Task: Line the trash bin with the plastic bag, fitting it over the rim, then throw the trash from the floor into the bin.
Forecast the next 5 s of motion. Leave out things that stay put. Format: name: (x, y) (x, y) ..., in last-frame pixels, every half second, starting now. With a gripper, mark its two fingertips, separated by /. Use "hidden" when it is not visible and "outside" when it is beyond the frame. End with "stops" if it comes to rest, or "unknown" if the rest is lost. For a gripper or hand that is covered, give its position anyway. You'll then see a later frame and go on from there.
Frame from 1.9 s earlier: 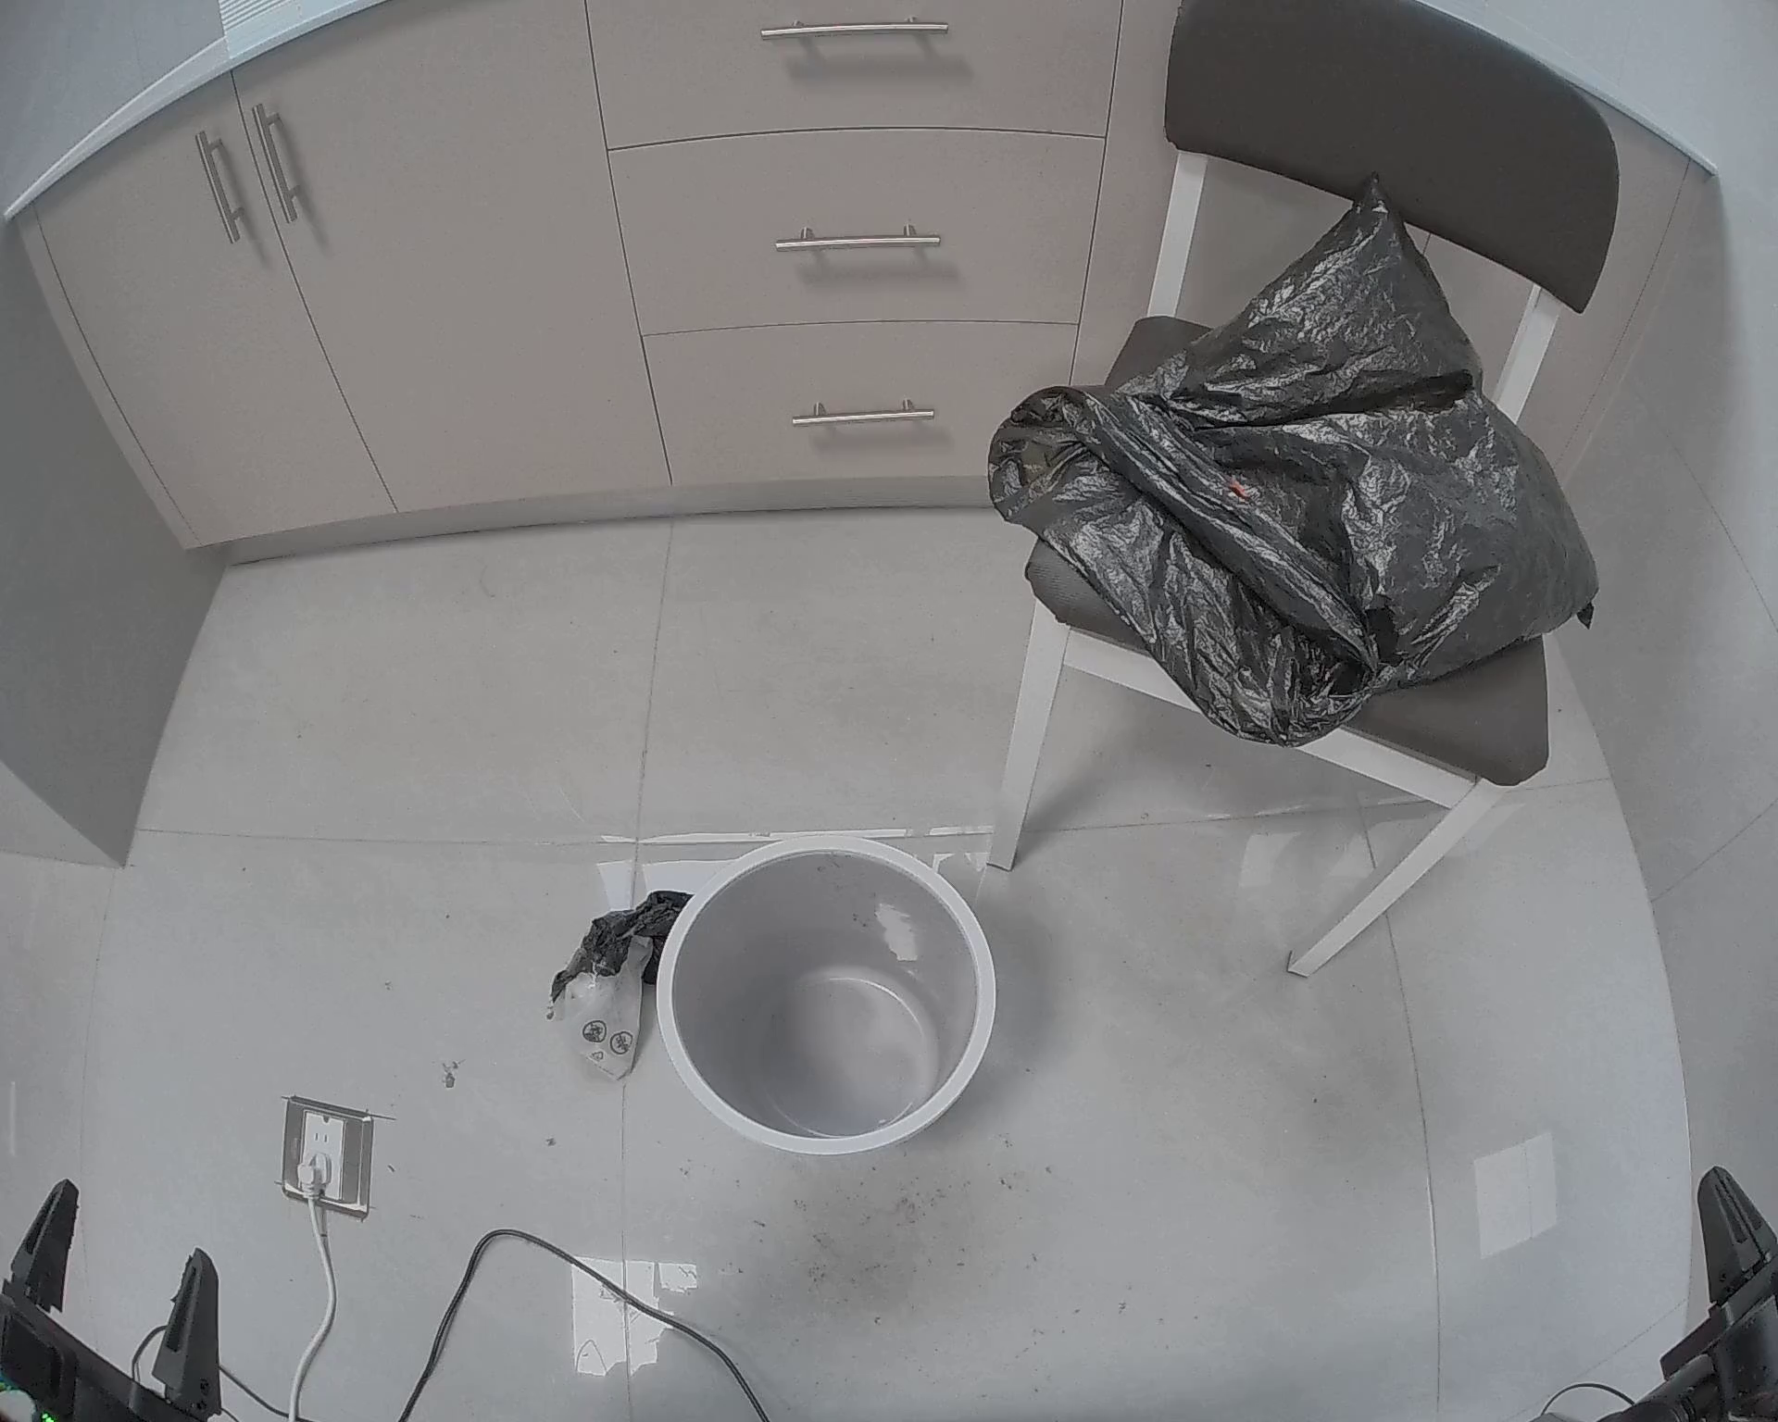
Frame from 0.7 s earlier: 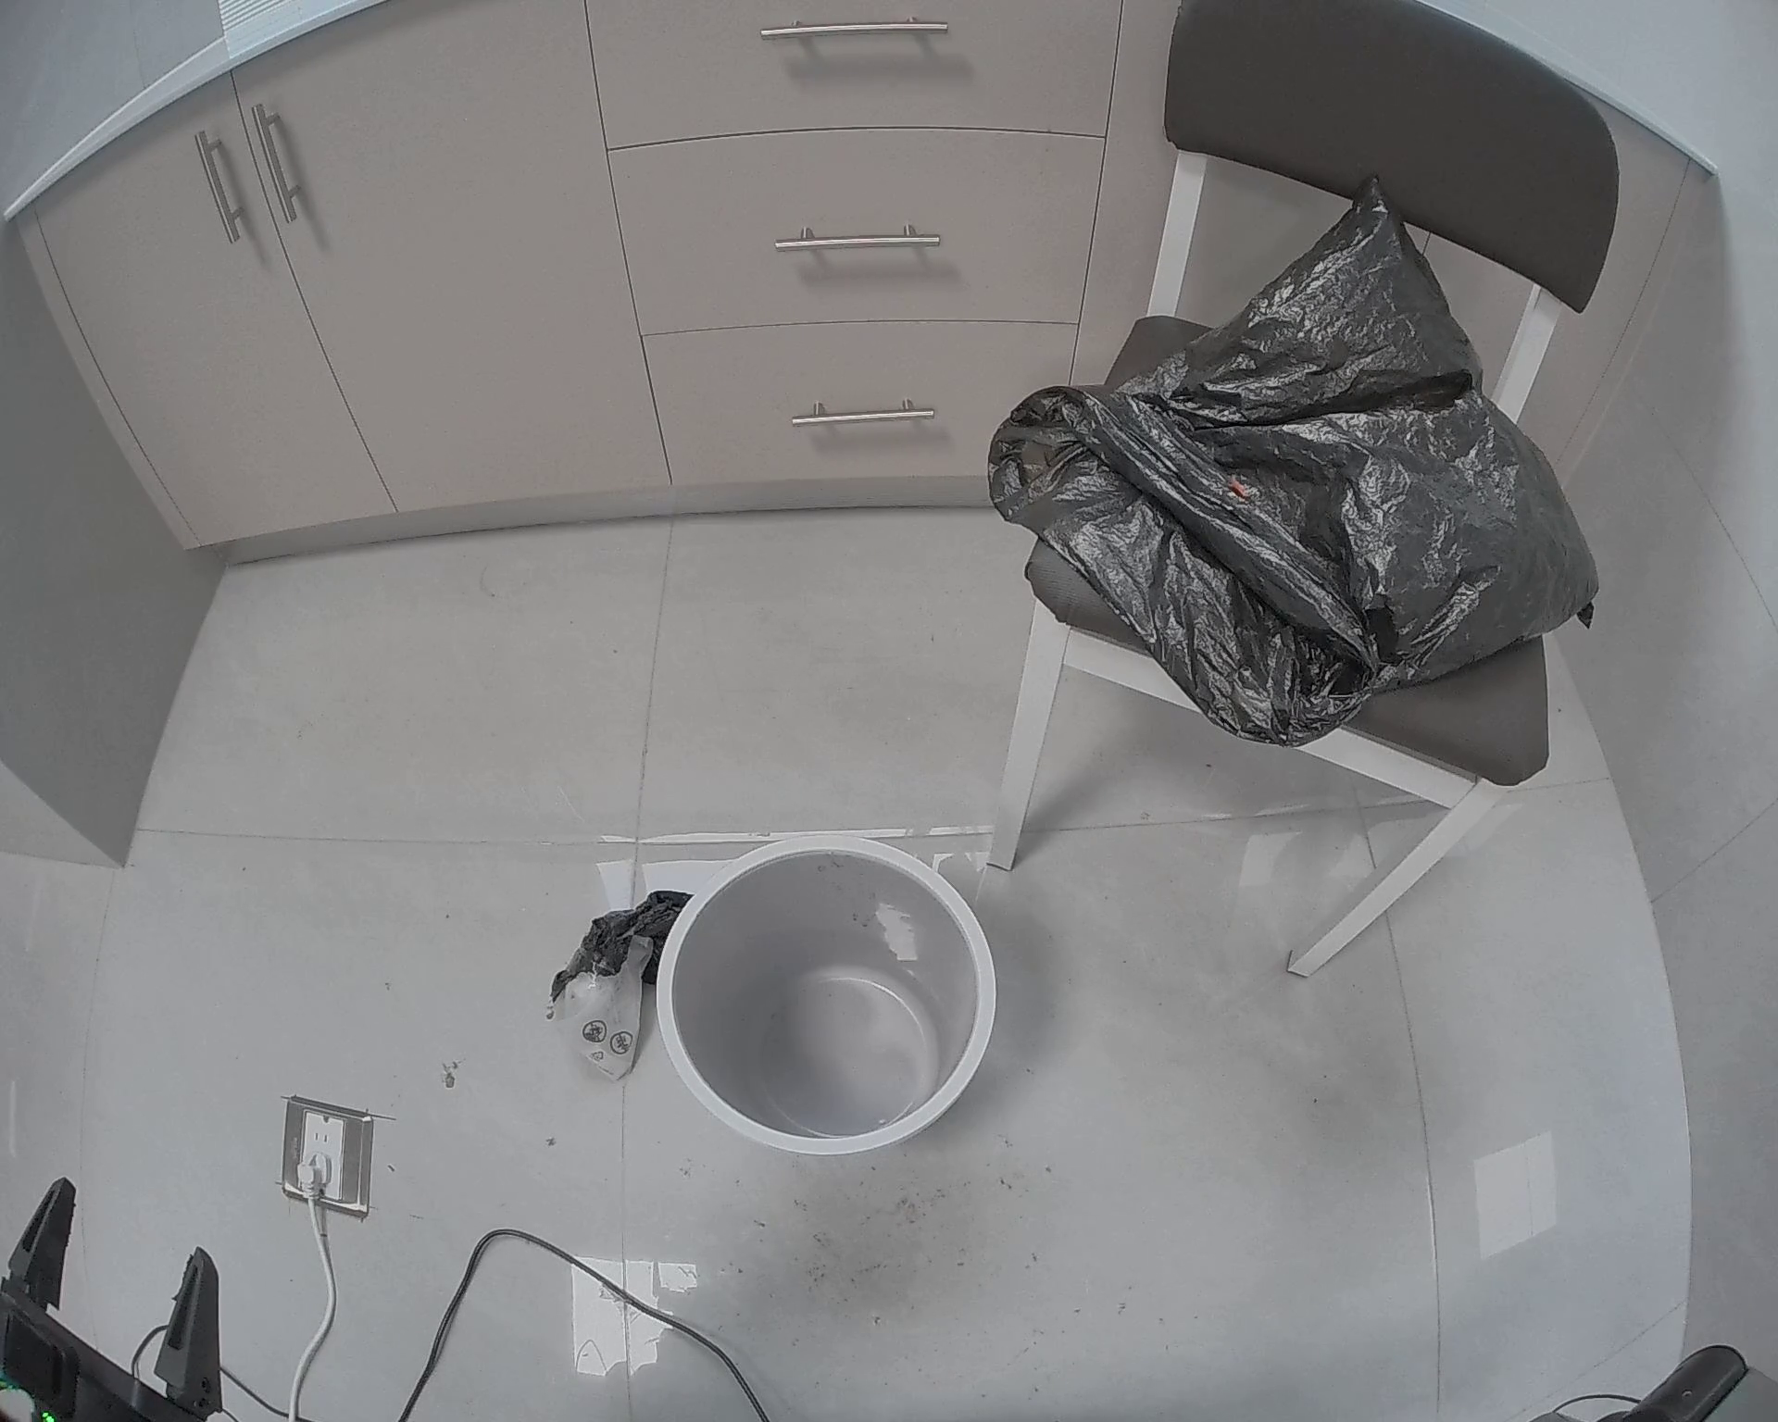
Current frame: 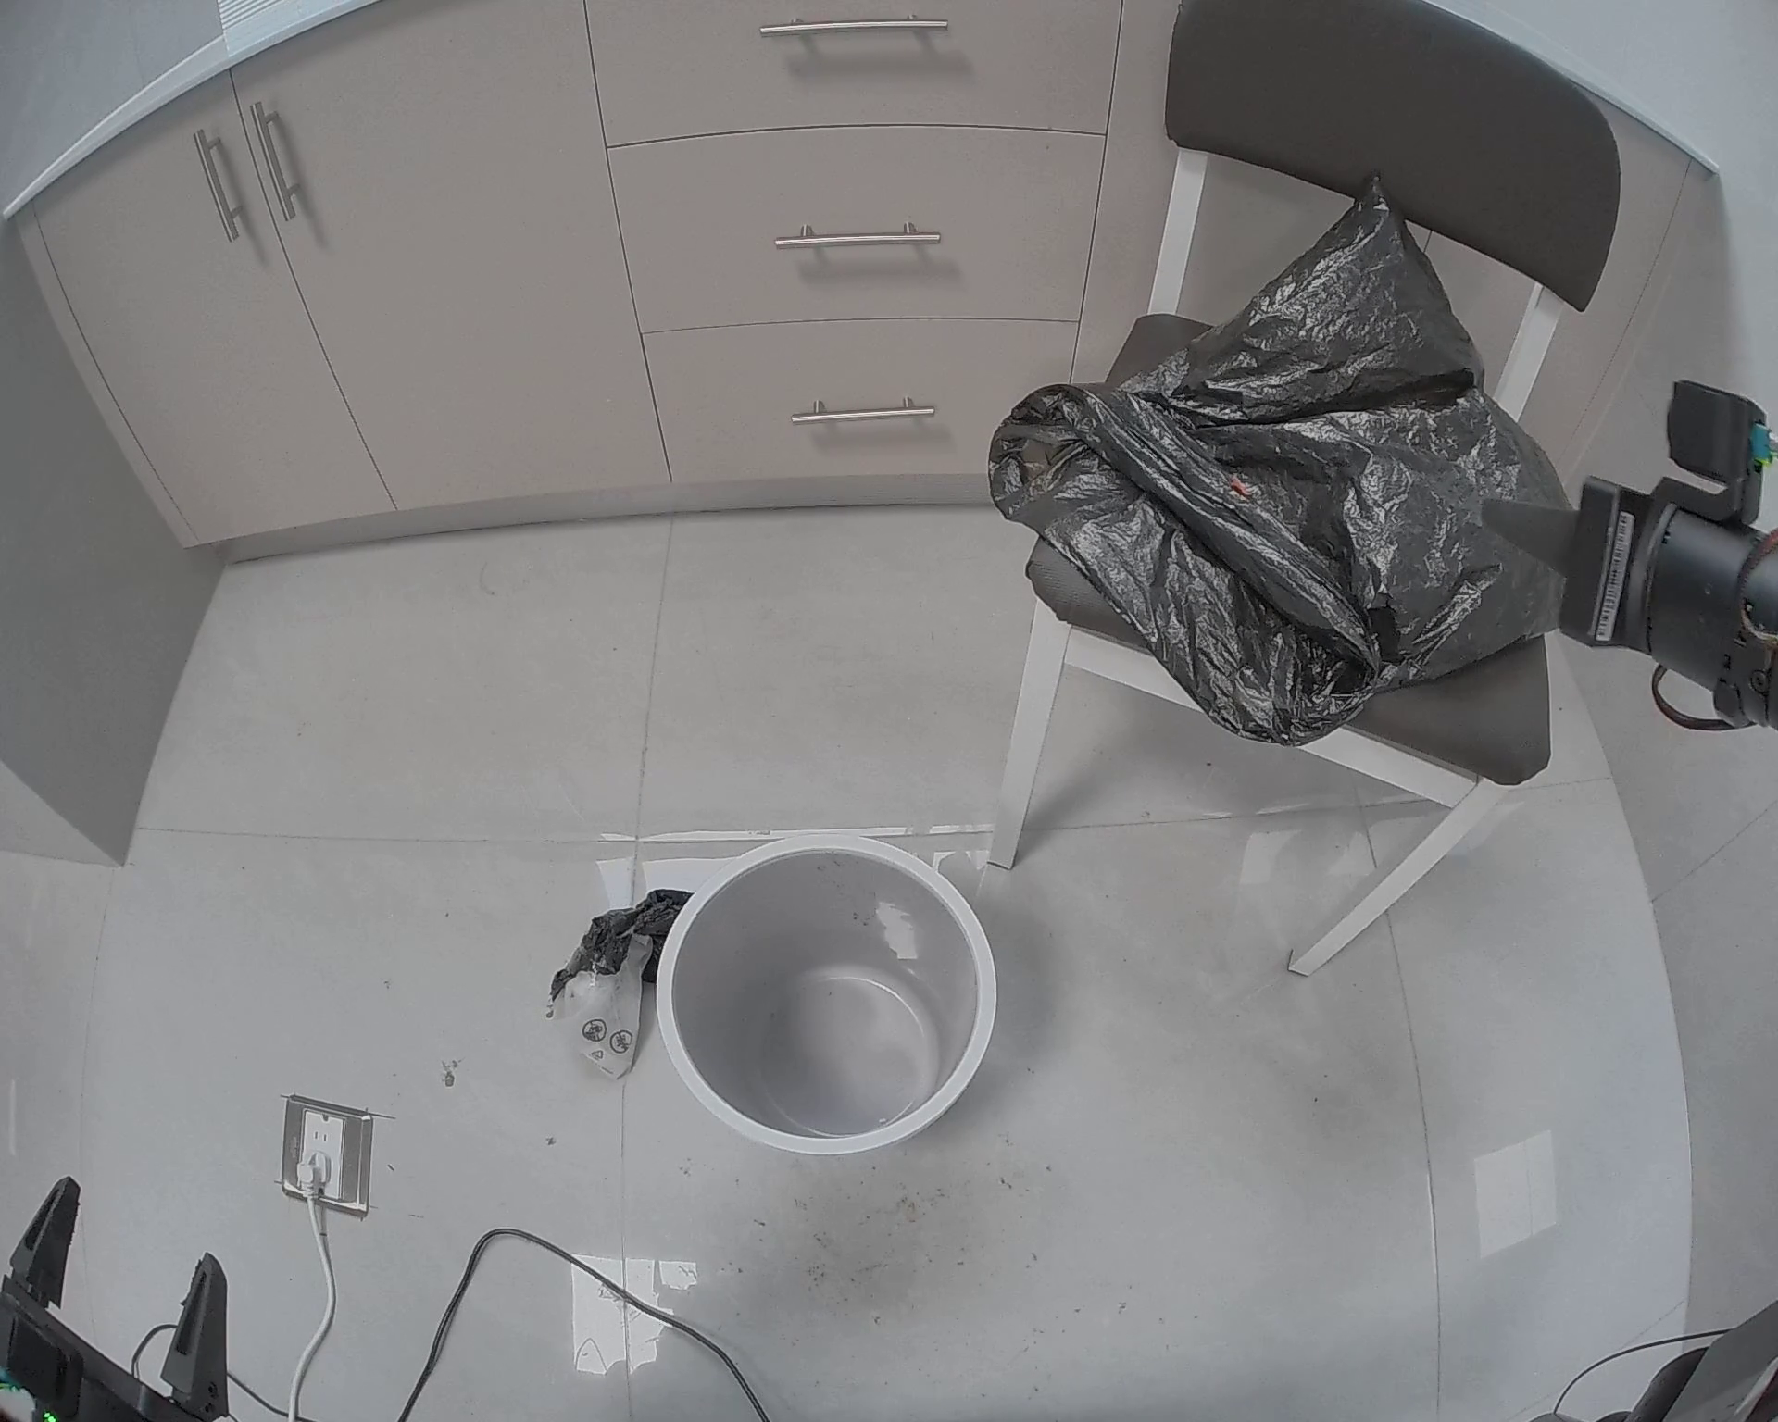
robot's left gripper: (82, 1189)/(214, 1261) (78, 1186)/(209, 1257) (86, 1196)/(213, 1262) outside/(48, 1137) outside/(16, 861) (62, 801)/(158, 765) (91, 802)/(187, 748) (104, 794)/(203, 742) (114, 791)/(213, 743) (114, 776)/(211, 728) (125, 783)/(237, 790)
robot's right gripper: (1486, 502)/(1492, 503) (1417, 518)/(1423, 519) (1420, 522)/(1426, 523) (1407, 528)/(1414, 528) (1305, 609)/(1312, 608) (1229, 632)/(1376, 612) (1268, 623)/(1408, 613) (1269, 638)/(1404, 631) (1251, 636)/(1384, 630) (1254, 623)/(1378, 623) (1325, 615)/(1331, 615)

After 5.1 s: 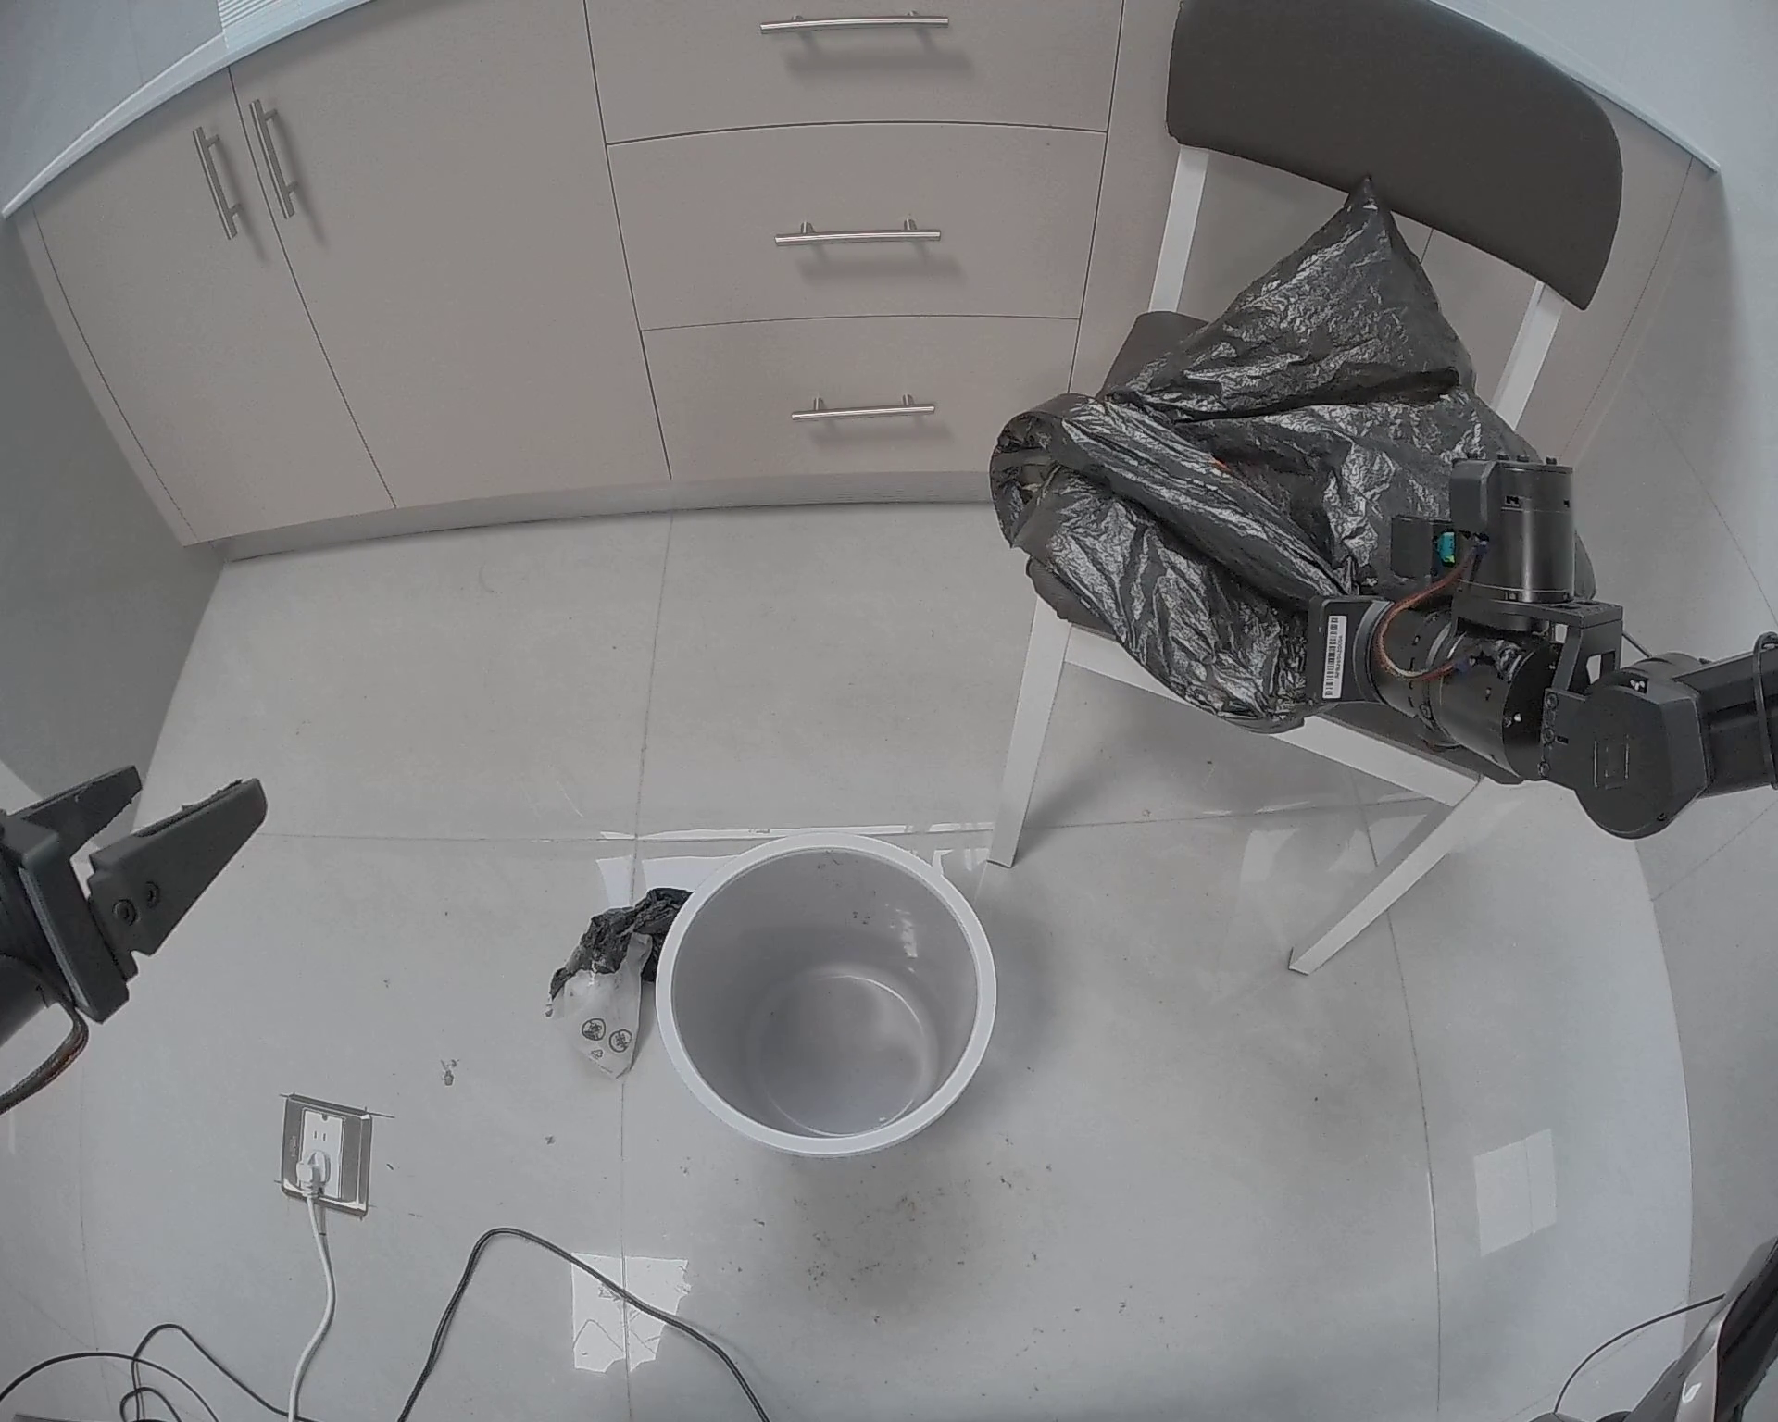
black plastic bag: (1292, 483) (1245, 517) (1192, 578) (1193, 605) (1194, 633) (1197, 660) (1208, 684) (1203, 705) (1141, 778) (983, 929) (848, 1010)
robot's left gripper: (140, 784)/(258, 798) (349, 807)/(465, 841) (577, 794)/(721, 829) (717, 806)/(879, 837) (735, 818)/(890, 842) (738, 761)/(900, 747) (762, 769)/(924, 742) (832, 744)/(839, 743) (760, 828)/(766, 825) (592, 919)/(597, 916) (524, 977)/(528, 973)
robot's right gripper: (1328, 616)/(1334, 616) (1250, 631)/(1256, 633) (1265, 494)/(1269, 499) (1257, 466)/(1261, 472) (1298, 456)/(1302, 463) (1350, 510)/(1352, 517) (1380, 489)/(1382, 496) (1417, 496)/(1418, 503) (1402, 569)/(1402, 575) (1213, 823)/(1216, 826) (982, 935)/(988, 936)

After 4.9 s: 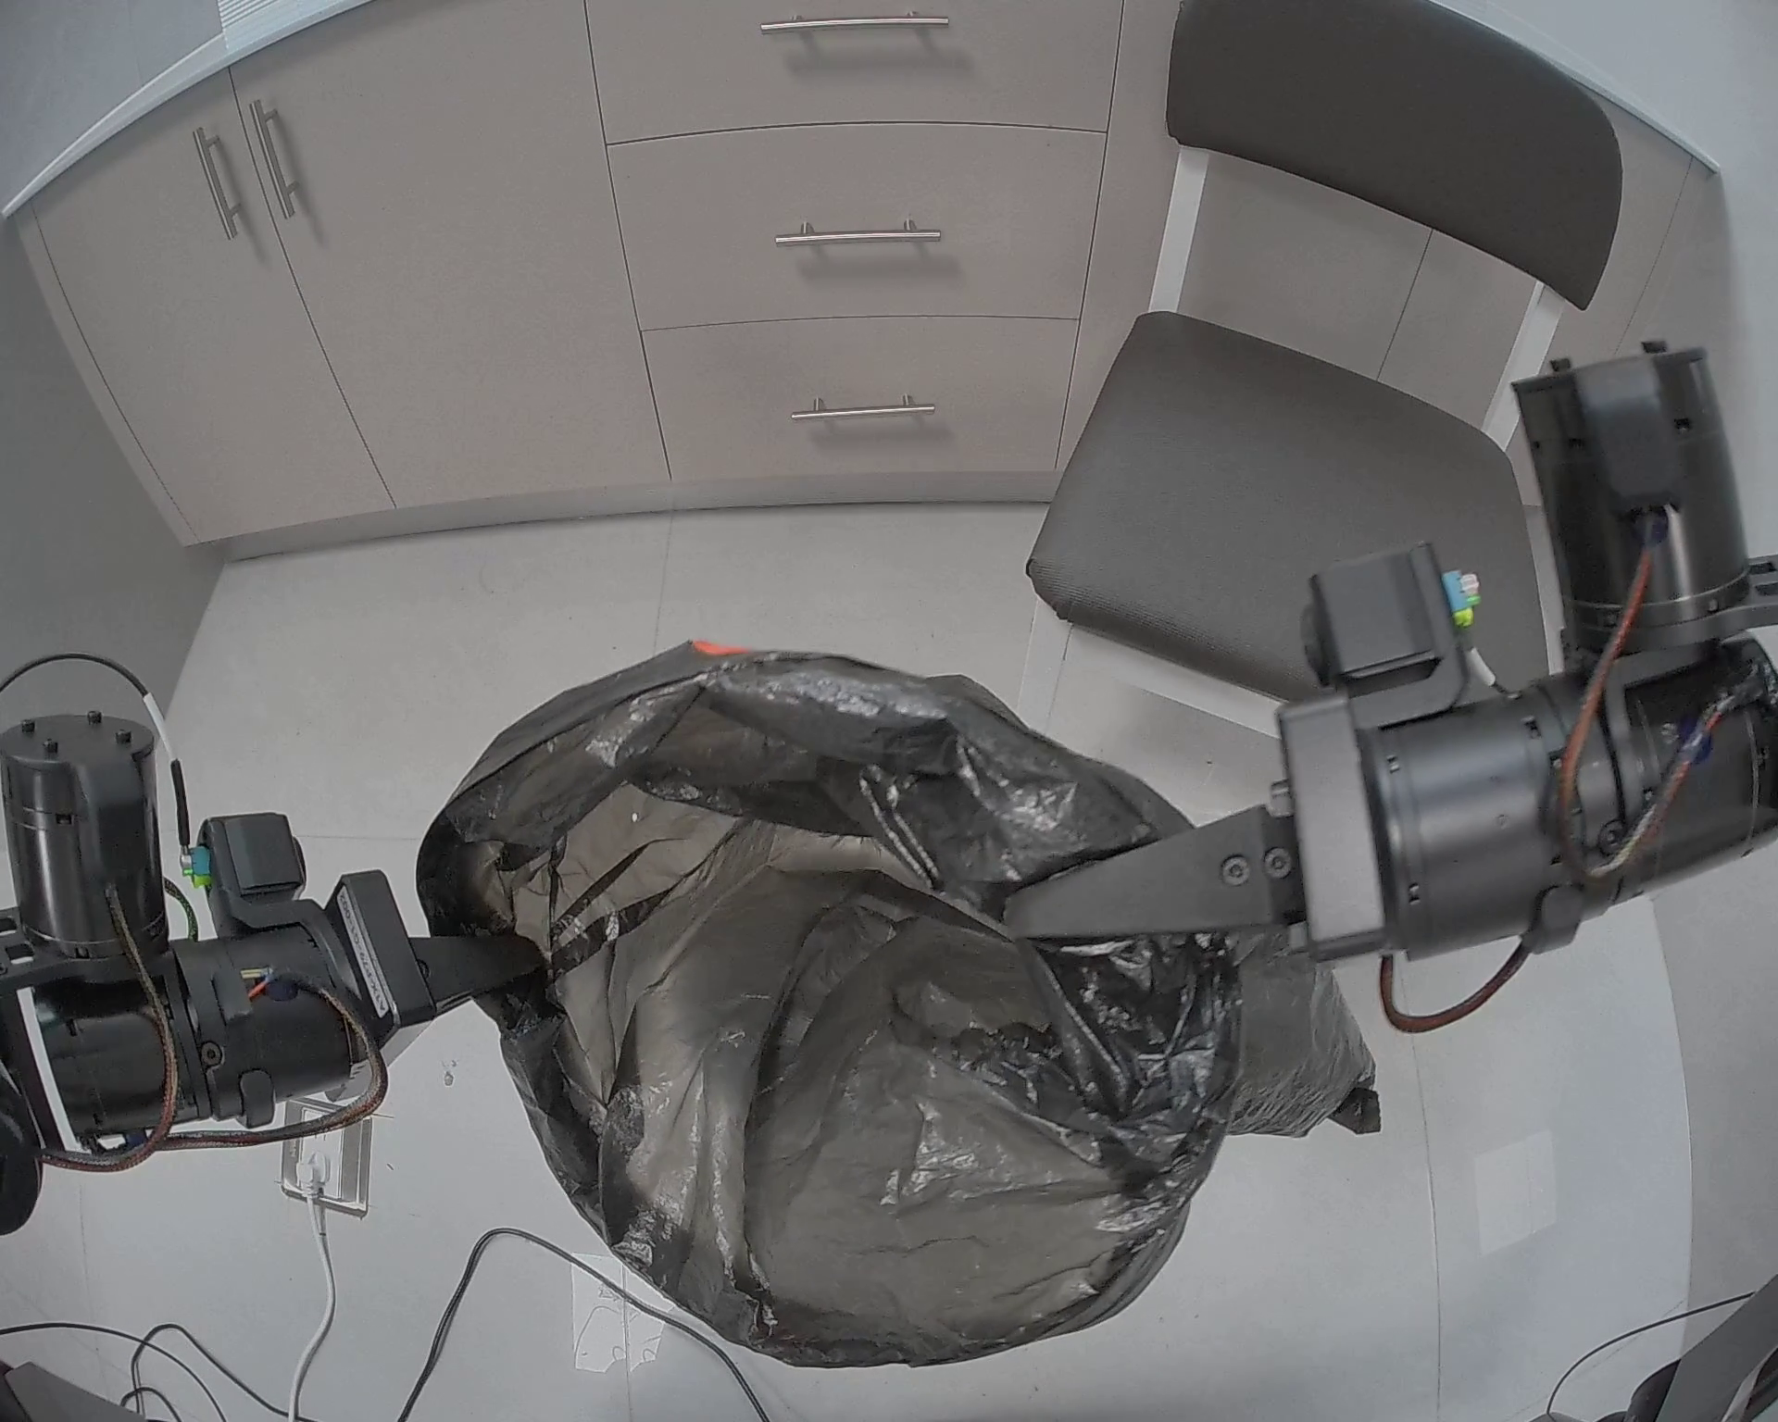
black plastic bag: (861, 1000) (796, 1049) (733, 1081) (701, 1034) (707, 1024) (740, 1051) (761, 1056) (771, 1055) (775, 1027) (776, 979) (792, 953)
robot's left gripper: (532, 962)/(536, 958) (517, 1025)/(521, 1020) (464, 1015)/(468, 1011) (422, 979)/(426, 974) (422, 985)/(426, 981) (415, 1089)/(420, 1086) (408, 1074)/(413, 1071) (434, 1058)/(439, 1055) (474, 977)/(479, 974) (516, 934)/(520, 930) (562, 892)/(566, 889)
robot's right gripper: (1015, 912)/(1021, 913) (848, 1078)/(856, 1078) (749, 1081)/(757, 1080) (731, 987)/(739, 987) (739, 917)/(747, 917) (790, 923)/(798, 924) (814, 879)/(823, 880) (845, 1033)/(853, 1033) (828, 940)/(836, 940) (806, 905)/(814, 905) (797, 889)/(804, 888)

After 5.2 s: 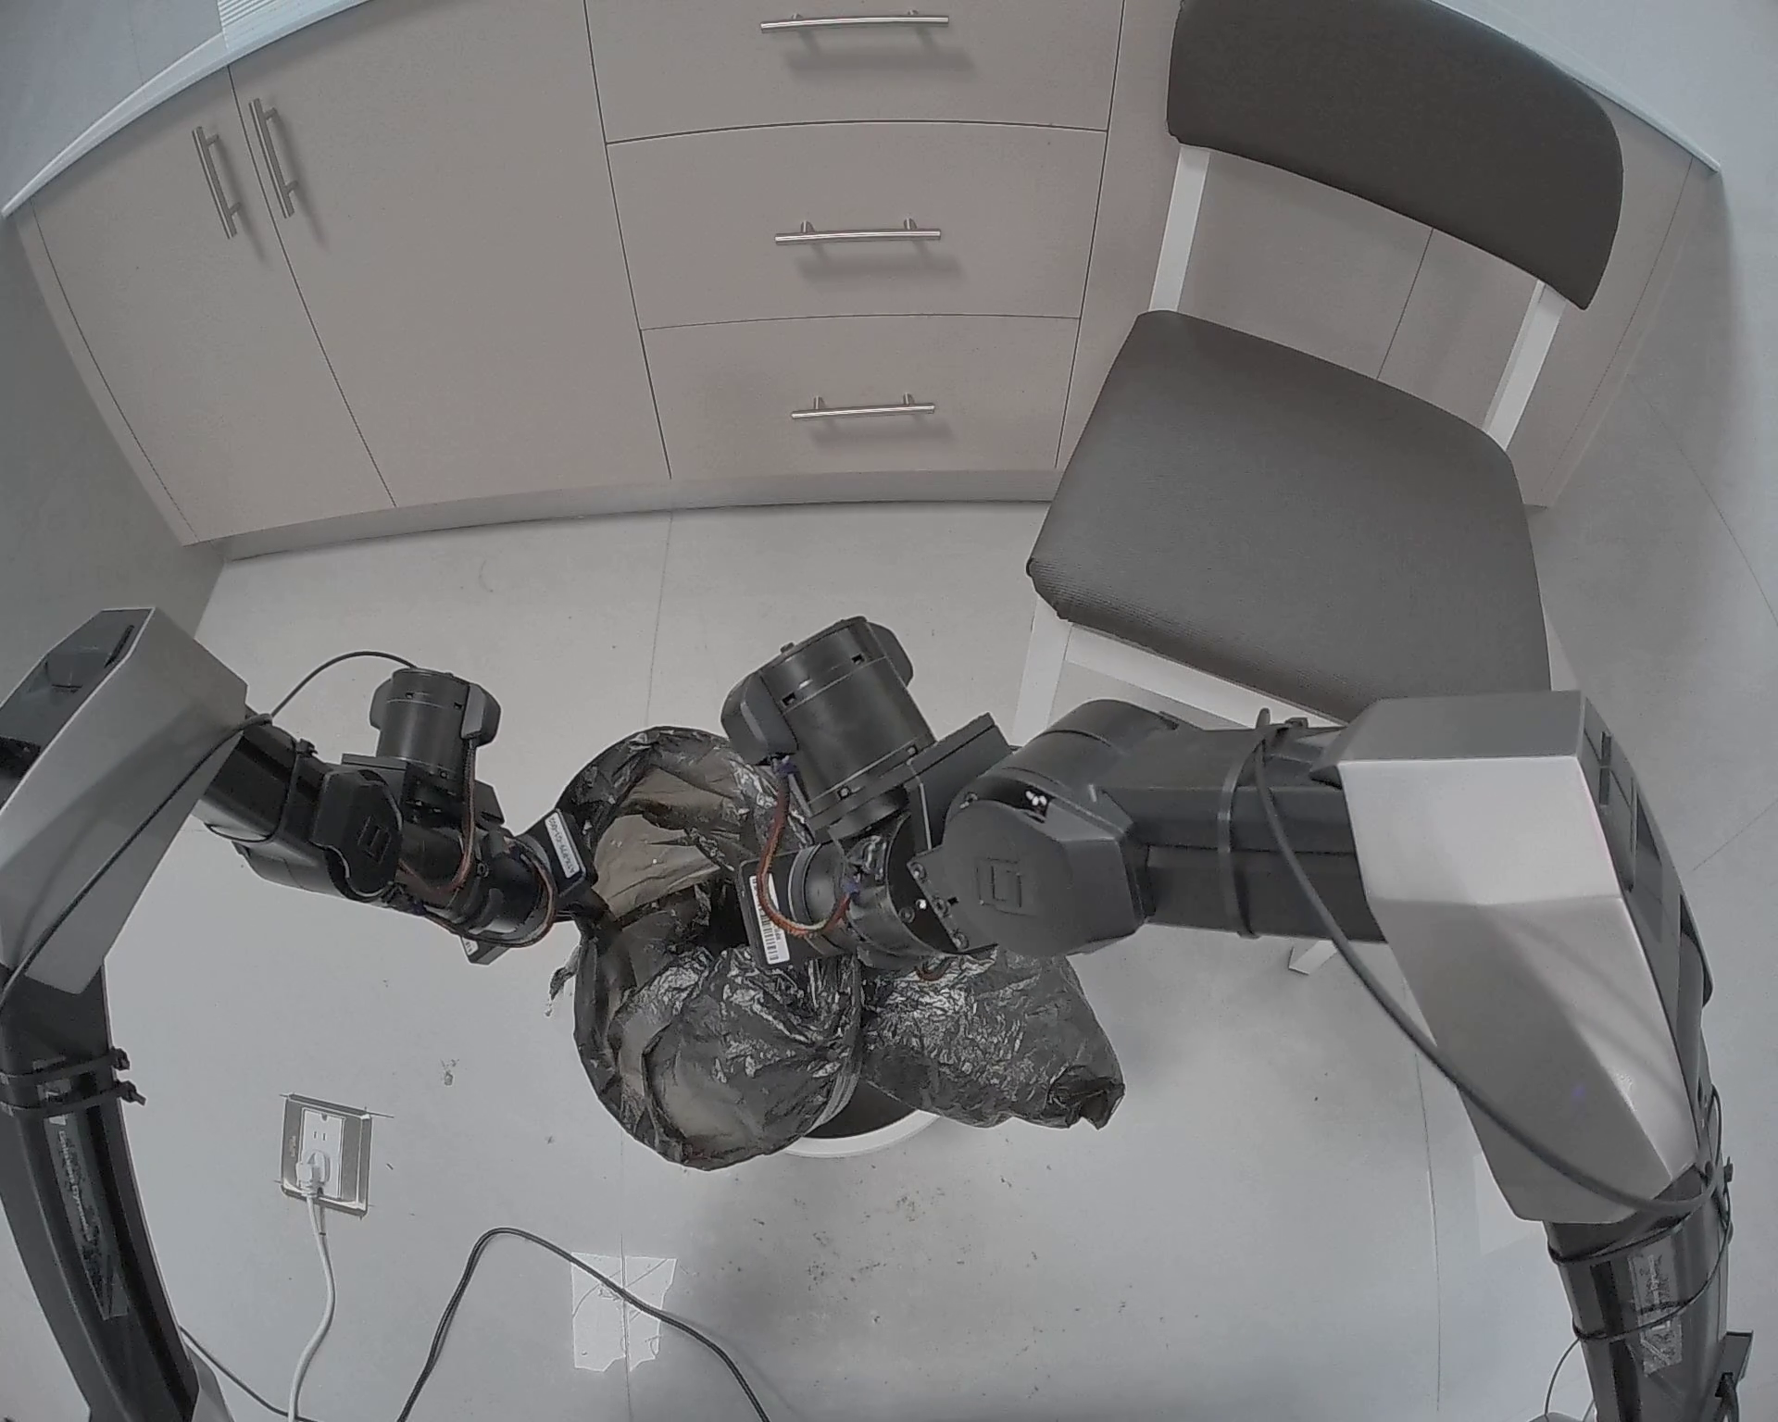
black plastic bag: (806, 955) (811, 989) (814, 1000) (816, 1000) (817, 1001) (817, 1003) (817, 1004) (817, 1005) (815, 1006) (814, 1021) (845, 1085)
white round trash bin: (825, 992) (825, 992) (825, 992) (825, 992) (825, 992) (825, 992) (825, 992) (825, 992) (825, 993) (830, 1009) (855, 1059)
robot's left gripper: (594, 912)/(598, 909) (612, 947)/(617, 944) (621, 959)/(625, 956) stops
robot's right gripper: (805, 895)/(812, 893) (793, 944)/(800, 941) (728, 972)/(857, 932) (779, 911)/(939, 871) (917, 878)/(1067, 850) (927, 900)/(1078, 870) (919, 938)/(1065, 903) (909, 965)/(1051, 928) (904, 999)/(1031, 964) (948, 1026)/(955, 1023) (986, 1167)/(992, 1164)

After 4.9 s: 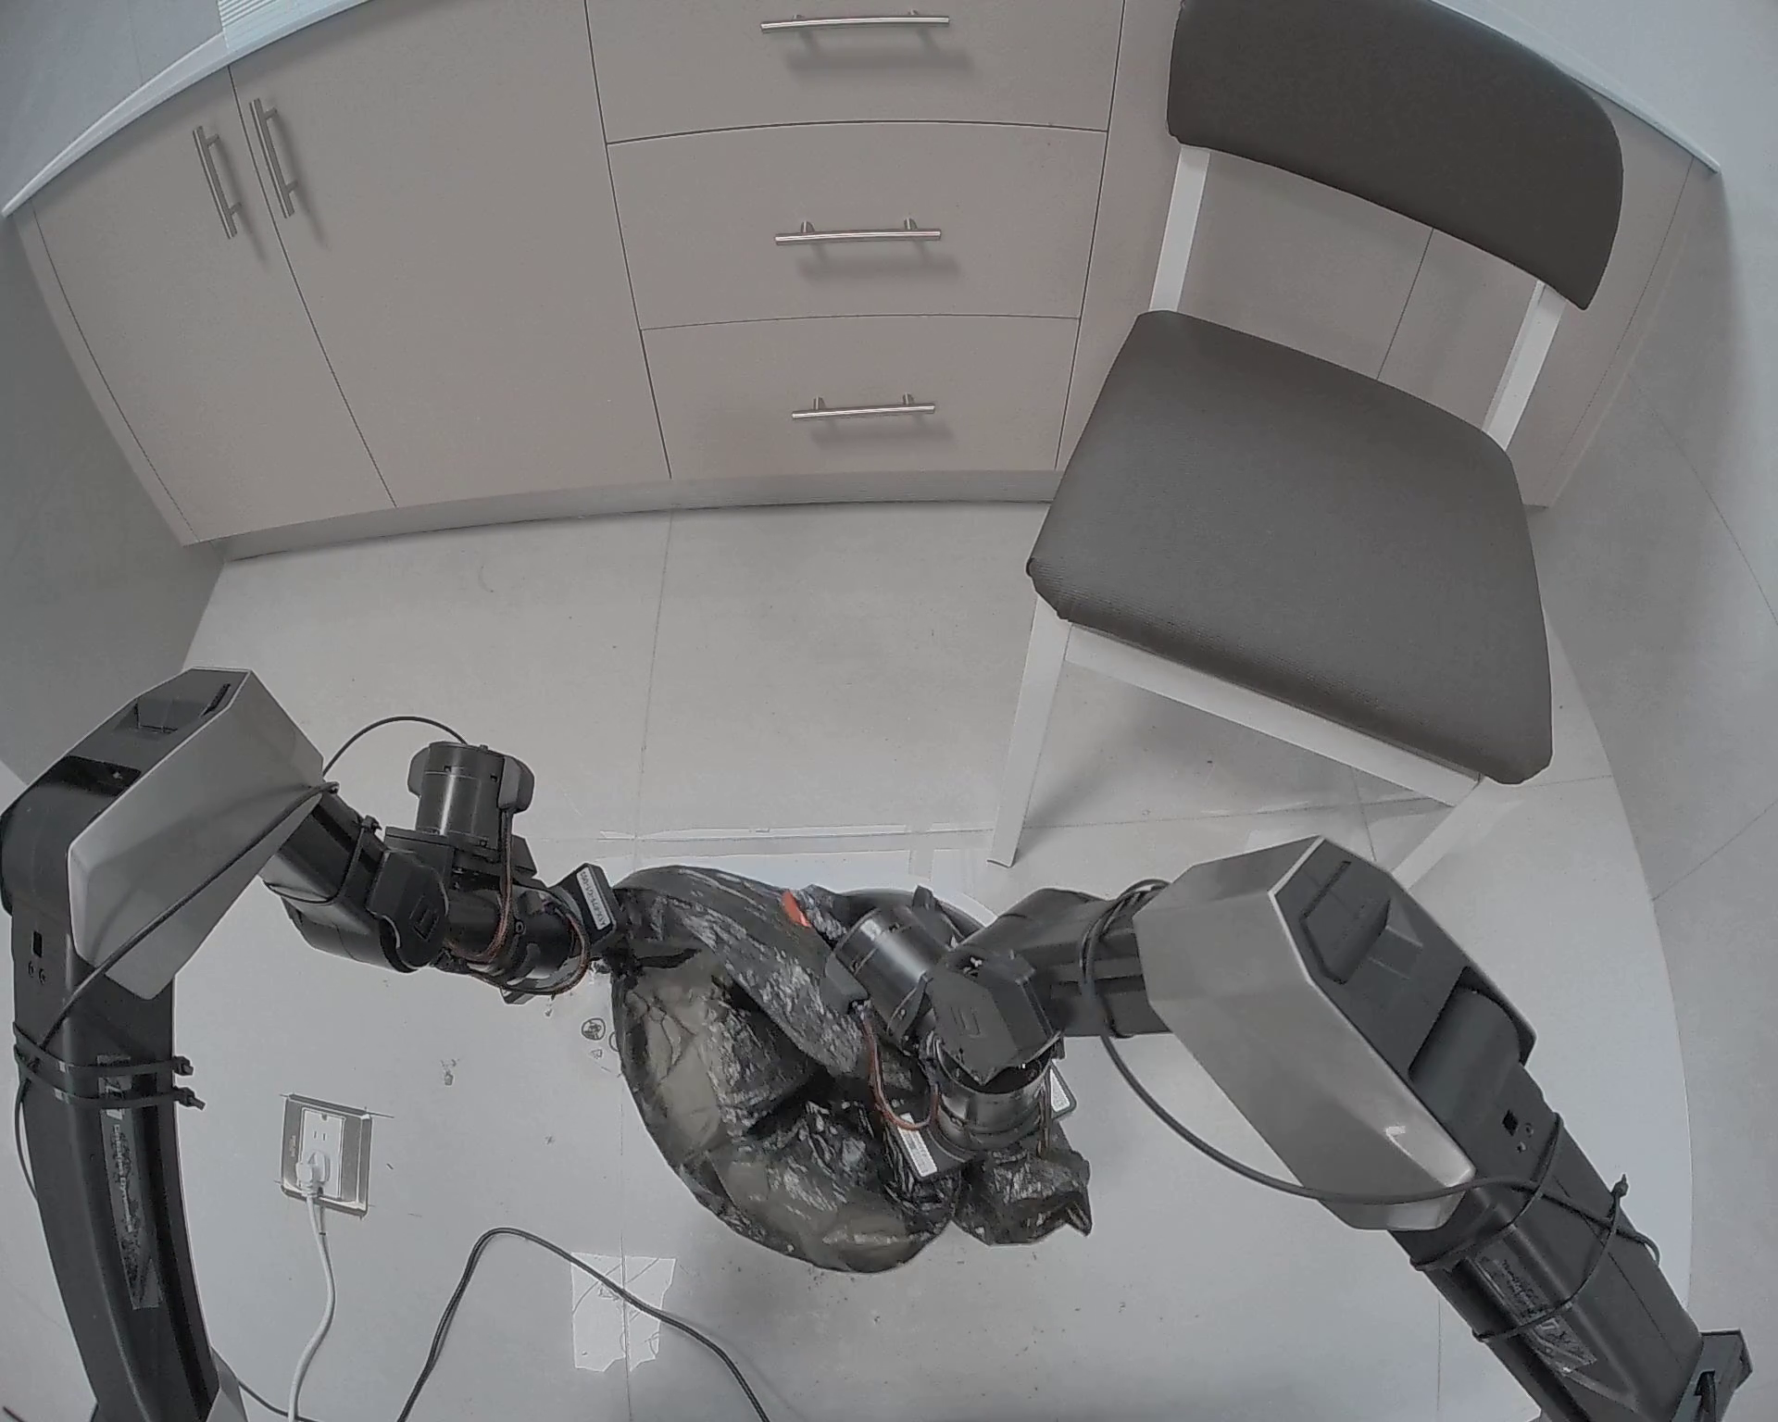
black plastic bag: (836, 1072) (851, 1095) (821, 1042) (804, 999) (801, 1003) (798, 1007) (794, 1006) stops
white round trash bin: (847, 1047) (860, 1069) (837, 1025) (827, 992) stops
robot's left gripper: (624, 952)/(628, 949) (625, 956)/(629, 953) (629, 953)/(633, 950) (646, 899)/(650, 895) (678, 900)/(682, 896) (690, 902)/(694, 899) stops
robot's right gripper: (969, 1142)/(975, 1140) (993, 1175)/(998, 1172) (936, 1096)/(941, 1093) (887, 1002)/(892, 1000) (893, 943)/(899, 940) (932, 970)/(937, 968) (889, 1001)/(901, 995) (837, 978)/(961, 918) (946, 1003)/(1073, 925) (969, 1011)/(1092, 933) (946, 1040)/(1066, 966)

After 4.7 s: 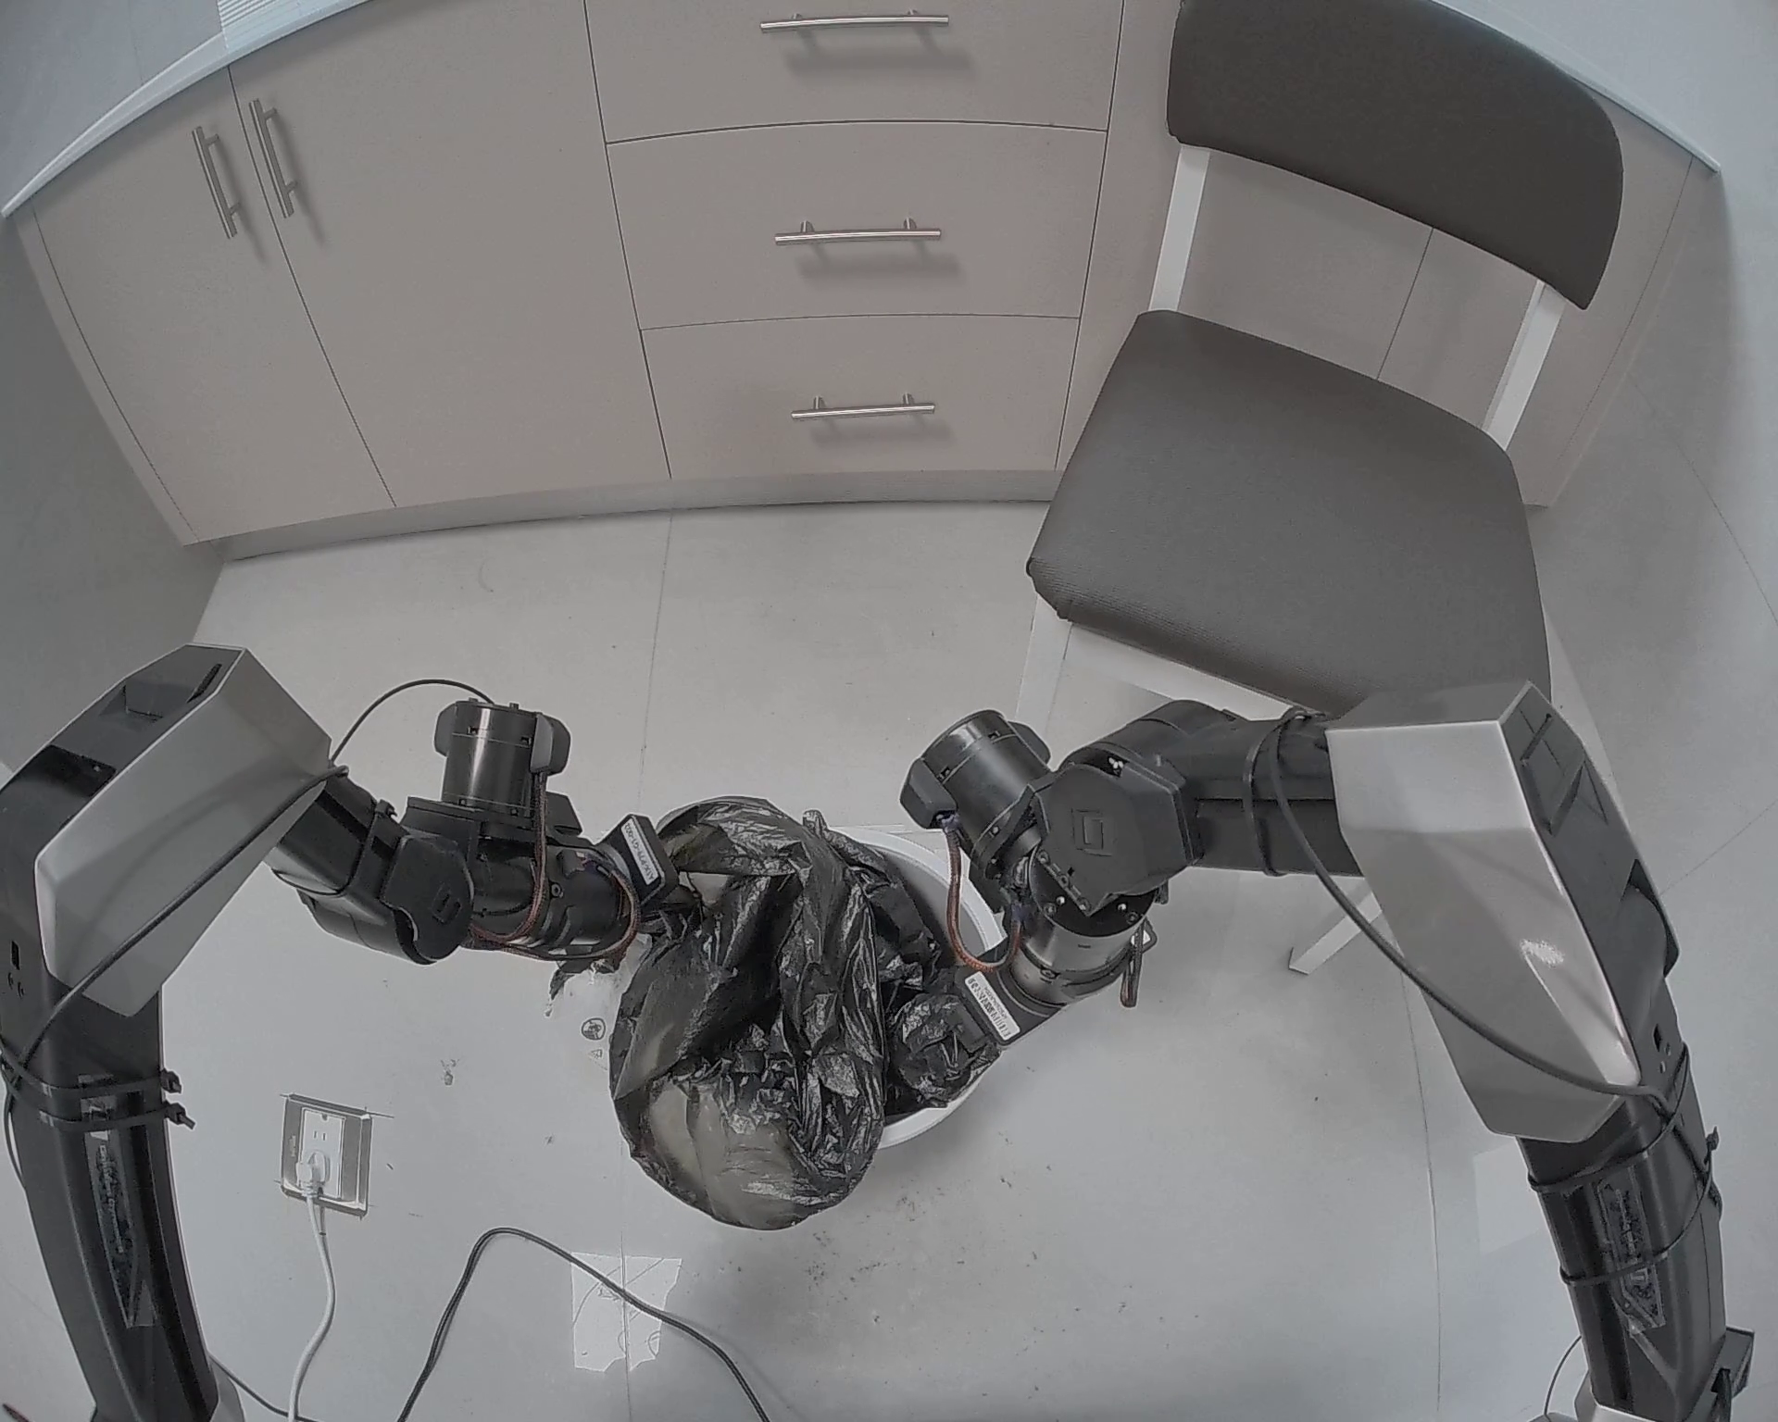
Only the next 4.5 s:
robot's left gripper: (689, 907)/(693, 903) (691, 907)/(695, 903) (693, 893)/(697, 889) (693, 882)/(697, 878) stops
robot's right gripper: (975, 1034)/(1095, 954) (932, 1044)/(1050, 976) (934, 1031)/(1052, 974) (924, 992)/(1058, 940) (897, 1065)/(1048, 1039) (846, 1119)/(996, 1088) (820, 1118)/(965, 1086) (805, 1119)/(944, 1083) (786, 1124)/(925, 1085) (821, 1116)/(895, 1094)

